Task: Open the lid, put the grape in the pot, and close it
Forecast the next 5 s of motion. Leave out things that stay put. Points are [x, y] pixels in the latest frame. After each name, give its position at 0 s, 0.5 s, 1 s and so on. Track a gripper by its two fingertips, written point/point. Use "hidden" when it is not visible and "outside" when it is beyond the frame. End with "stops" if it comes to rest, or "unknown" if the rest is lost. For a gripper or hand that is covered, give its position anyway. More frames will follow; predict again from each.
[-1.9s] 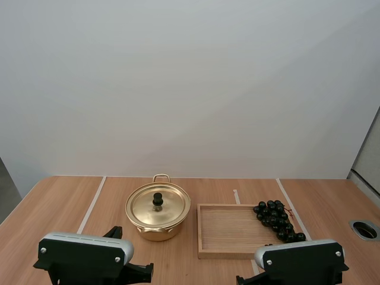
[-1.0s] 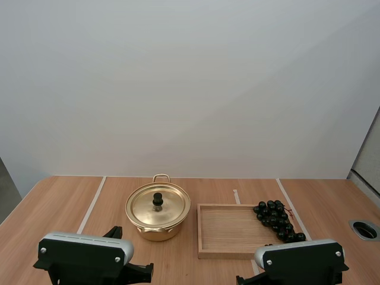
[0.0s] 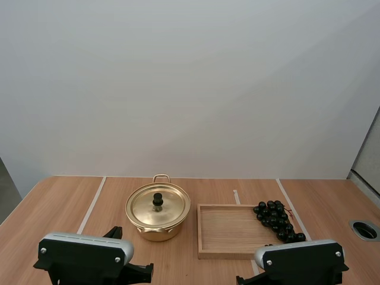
gold pot lid with black knob: [158, 205] [158, 205] [158, 205] [158, 205] [158, 205] [158, 204] [156, 184] [149, 119] [138, 112] [127, 105] [122, 102]
bunch of dark grapes: [280, 224] [280, 224] [280, 224] [280, 224] [280, 224] [280, 224] [280, 224] [280, 224] [280, 223] [280, 222] [253, 212]
left gripper: [118, 229]/[151, 271] [104, 200]/[141, 257] [90, 172]/[132, 243] [129, 174]/[150, 216] [164, 184]/[170, 199] [164, 187]/[173, 199] [159, 166]/[170, 184] [151, 103]/[164, 135] [141, 94]/[156, 130] [131, 85]/[148, 124] [127, 81]/[146, 122]
right gripper: [239, 281]/[268, 246] [253, 263]/[285, 226] [267, 244]/[302, 207] [264, 225]/[287, 199] [258, 217]/[272, 198] [260, 218]/[274, 198] [262, 216]/[276, 196] [250, 209]/[262, 193] [252, 216]/[269, 202] [253, 223]/[276, 210] [232, 223]/[263, 198]

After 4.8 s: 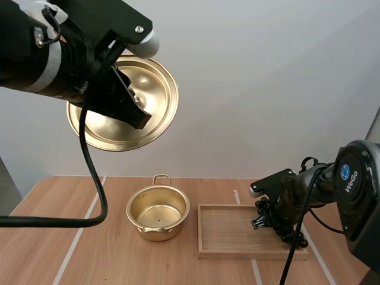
gold pot lid with black knob: [122, 102] hidden hidden hidden [81, 2] [116, 95] [150, 178] [157, 200] [158, 205] stops
bunch of dark grapes: [280, 222] [213, 197] [157, 183] [153, 206] [153, 210] [153, 210] [153, 210] hidden hidden hidden hidden
left gripper: [127, 81]/[146, 122] outside outside outside [102, 0]/[114, 6] [129, 83]/[141, 98] [155, 159]/[165, 177] [163, 180]/[169, 195] [155, 158]/[161, 190] [126, 131]/[147, 194] [100, 151]/[140, 222]
right gripper: [254, 225]/[279, 213] [199, 220]/[239, 176] [153, 220]/[202, 151] [148, 228]/[193, 161] [199, 219]/[271, 149] [244, 230]/[337, 157] [258, 241]/[358, 167] [260, 241]/[363, 168] [260, 231]/[369, 167] [270, 211]/[352, 162] [273, 217]/[304, 178]

